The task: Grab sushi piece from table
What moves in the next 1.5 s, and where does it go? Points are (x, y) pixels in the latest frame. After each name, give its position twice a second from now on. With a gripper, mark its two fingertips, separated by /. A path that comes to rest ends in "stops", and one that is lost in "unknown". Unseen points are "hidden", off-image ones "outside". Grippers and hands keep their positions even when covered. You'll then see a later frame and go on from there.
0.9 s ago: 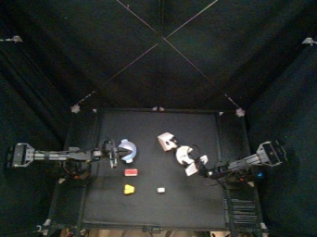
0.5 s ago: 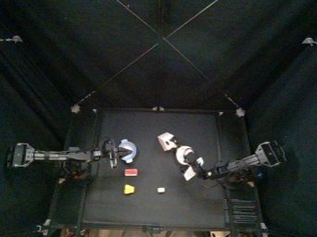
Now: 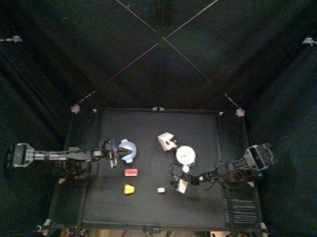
robot's right gripper: (168, 188)/(170, 178) (164, 197)/(164, 186) (162, 198)/(162, 187) (161, 194)/(161, 187)

